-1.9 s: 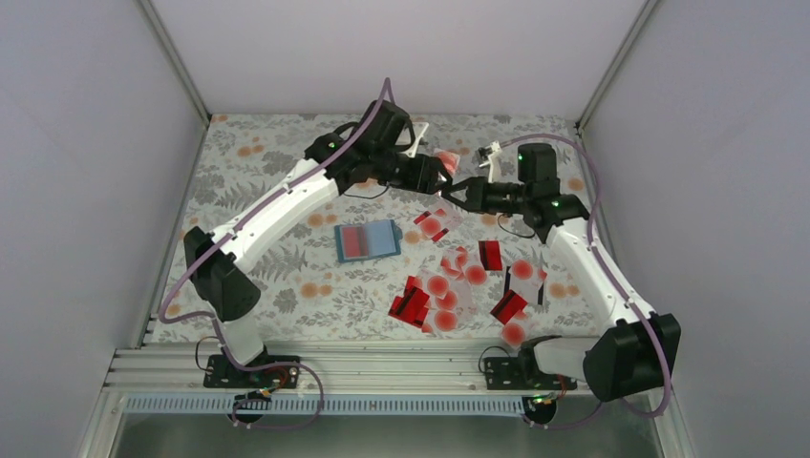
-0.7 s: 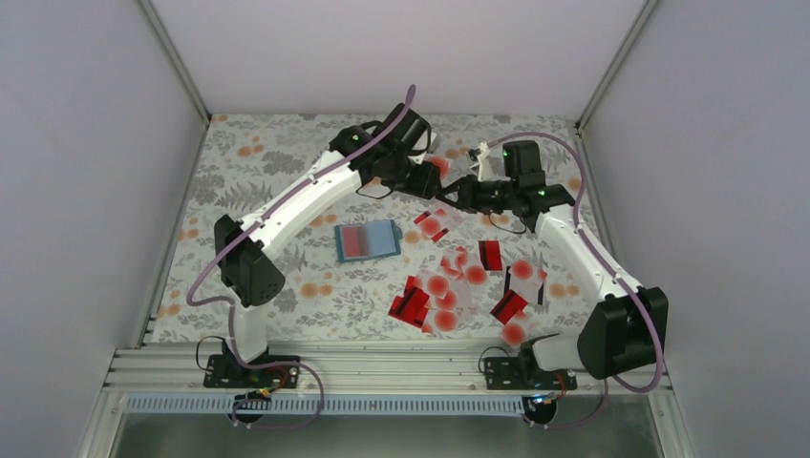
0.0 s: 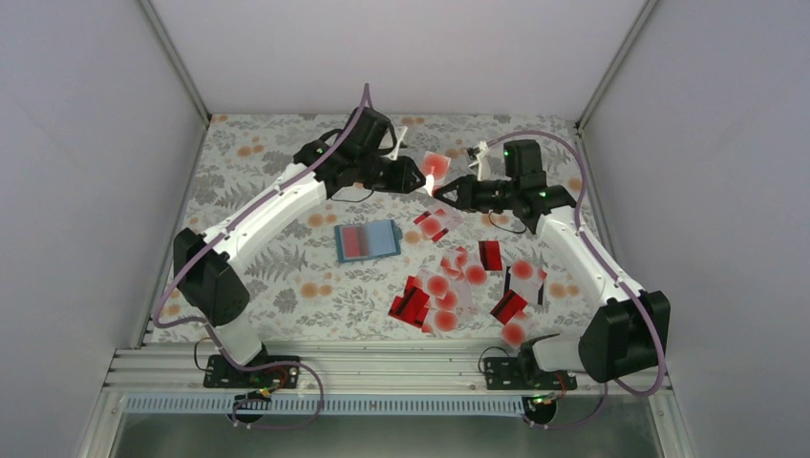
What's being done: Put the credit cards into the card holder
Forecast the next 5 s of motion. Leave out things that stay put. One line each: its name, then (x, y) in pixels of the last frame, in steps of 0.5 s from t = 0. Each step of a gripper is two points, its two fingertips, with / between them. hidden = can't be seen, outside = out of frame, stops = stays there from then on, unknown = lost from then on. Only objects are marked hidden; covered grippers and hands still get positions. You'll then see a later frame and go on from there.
white card with red circles: (434, 172) (438, 174) (439, 180) (439, 185) (441, 187) (441, 204) (439, 223) (439, 178) (443, 148) (451, 148) (450, 146)
robot's left gripper: (418, 182)/(426, 182) (423, 173)/(427, 173) (431, 172)/(434, 174) (431, 182)/(433, 187) (435, 195)/(435, 197) (437, 233)/(438, 233) (438, 247)/(438, 247) (430, 185)/(430, 185) (436, 160)/(436, 160) (446, 161)/(446, 161) (447, 156)/(447, 157)
robot's right gripper: (435, 194)/(436, 195) (433, 195)/(434, 195) (431, 197)/(431, 197) (430, 202)/(430, 202) (430, 204)/(430, 204) (433, 232)/(443, 235) (443, 231)/(469, 238) (450, 185)/(465, 187) (451, 145)/(453, 143) (448, 139)/(448, 139) (446, 144)/(447, 137)

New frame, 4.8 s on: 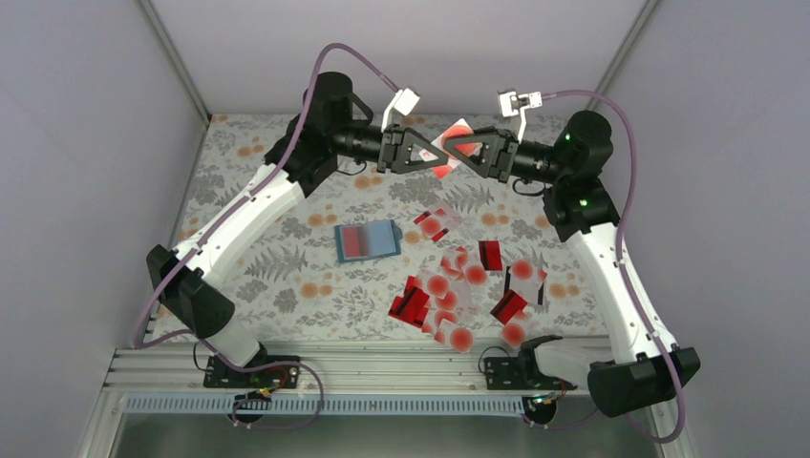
white card with red circles: (451, 148) (449, 143) (441, 136) (429, 144) (417, 152) (410, 160) (398, 175) (360, 200) (339, 210) (346, 236) (354, 242)
robot's left gripper: (447, 160)/(446, 160) (444, 152)/(444, 152) (436, 148)/(439, 147) (408, 159)/(413, 154) (403, 165)/(406, 162) (402, 168)/(403, 166) (397, 175)/(397, 175) (352, 214)/(352, 214) (336, 216)/(336, 216) (345, 242)/(345, 241) (352, 248)/(352, 248)
robot's right gripper: (446, 143)/(447, 139) (446, 131)/(446, 131) (435, 125)/(435, 125) (419, 138)/(419, 138) (408, 144)/(408, 144) (401, 153)/(401, 154) (396, 157)/(396, 162) (392, 163)/(406, 175) (398, 176)/(419, 188) (397, 217)/(418, 224) (390, 226)/(408, 233)

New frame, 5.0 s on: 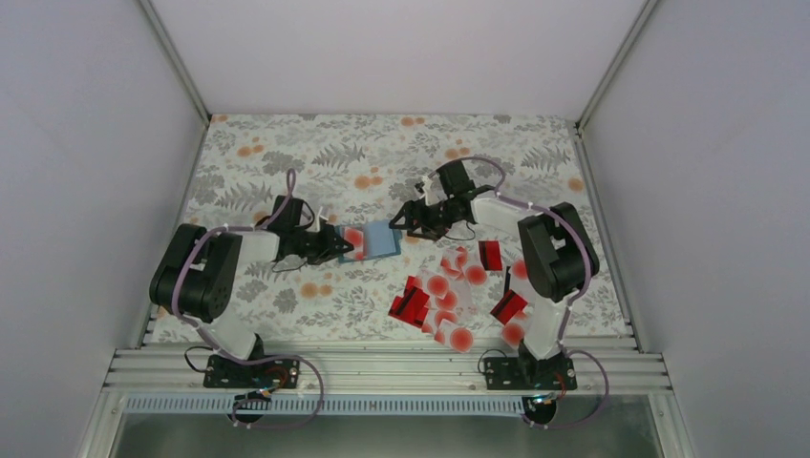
white card with red circles: (354, 243) (357, 243) (359, 242) (360, 241) (361, 240) (362, 239) (364, 238) (366, 237) (370, 237) (371, 237) (362, 237)
robot's left gripper: (352, 248)/(352, 248) (355, 247)/(355, 247) (356, 245)/(357, 245) (358, 247)/(358, 247) (360, 244)/(360, 244) (361, 244)/(361, 243) (363, 243)/(363, 242) (366, 241)/(366, 240) (371, 241)/(371, 241) (373, 244)/(380, 240) (364, 241)/(381, 236)

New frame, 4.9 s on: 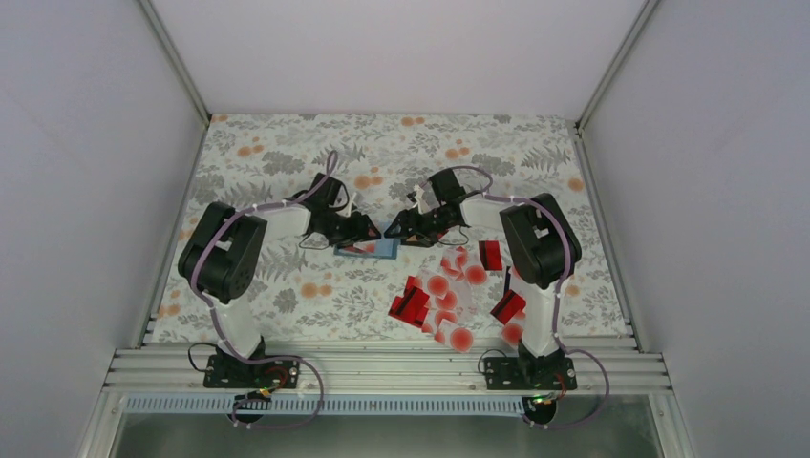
robot's left gripper: (365, 241)/(380, 236) (357, 239)/(384, 237) (349, 239)/(382, 240) (352, 240)/(383, 240) (350, 238)/(380, 240) (347, 238)/(374, 241) (344, 239)/(372, 243) (354, 240)/(380, 243) (358, 242)/(384, 244) (361, 240)/(387, 241) (348, 222)/(377, 224)

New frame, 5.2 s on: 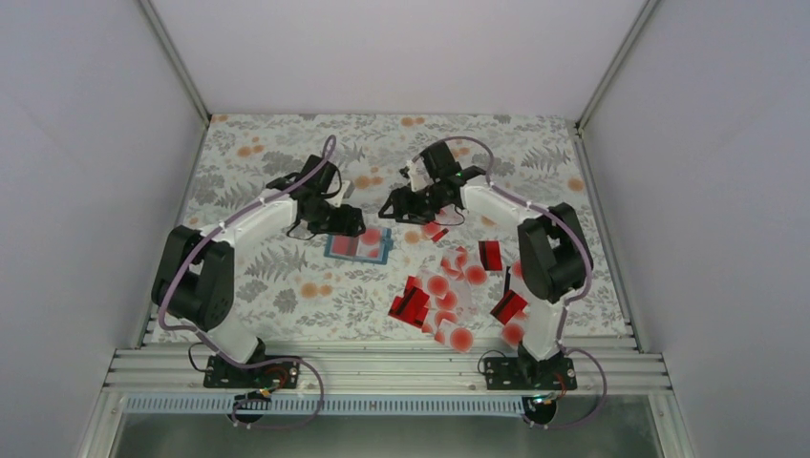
white card with red circles: (370, 243) (370, 243) (371, 242) (372, 242) (372, 241) (370, 240) (361, 239) (355, 240) stops
robot's left gripper: (338, 228)/(364, 230) (334, 244)/(354, 244) (334, 246)/(352, 247) (336, 247)/(352, 247) (336, 247)/(353, 247) (339, 248)/(354, 248) (342, 253)/(357, 252) (332, 247)/(347, 246) (311, 236)/(337, 236) (316, 208)/(350, 212) (390, 257)/(404, 272)
robot's right gripper: (379, 216)/(396, 220) (345, 241)/(361, 246) (357, 250)/(375, 255) (364, 247)/(383, 252) (366, 248)/(386, 253) (363, 247)/(382, 252) (354, 238)/(372, 243) (347, 234)/(365, 239) (353, 235)/(372, 238) (398, 214)/(424, 213) (437, 289)/(463, 291)

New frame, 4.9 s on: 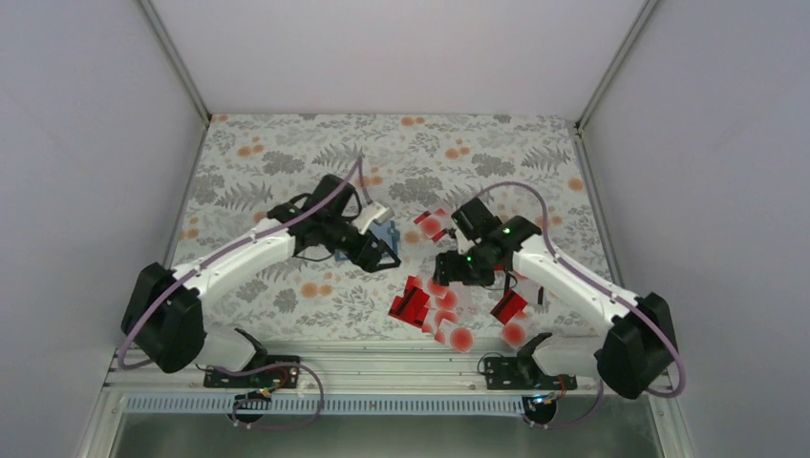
white card with red circles: (456, 337) (456, 337) (456, 337) (456, 337) (455, 326) (455, 307) (454, 288) (412, 254) (366, 244) (353, 243) (354, 242)
robot's left gripper: (383, 249)/(399, 264) (426, 291)/(435, 306) (447, 310)/(454, 326) (446, 316)/(454, 331) (445, 323)/(450, 333) (448, 330)/(448, 330) (449, 295)/(449, 295) (397, 249)/(398, 250) (352, 240)/(353, 240) (342, 245)/(342, 245) (345, 243)/(346, 243)
robot's right gripper: (435, 280)/(464, 281) (452, 333)/(467, 338) (457, 340)/(471, 345) (458, 342)/(472, 346) (457, 342)/(471, 346) (457, 339)/(473, 344) (444, 278)/(469, 285) (424, 230)/(450, 237) (395, 213)/(418, 221) (378, 219)/(398, 226) (375, 222)/(394, 229)

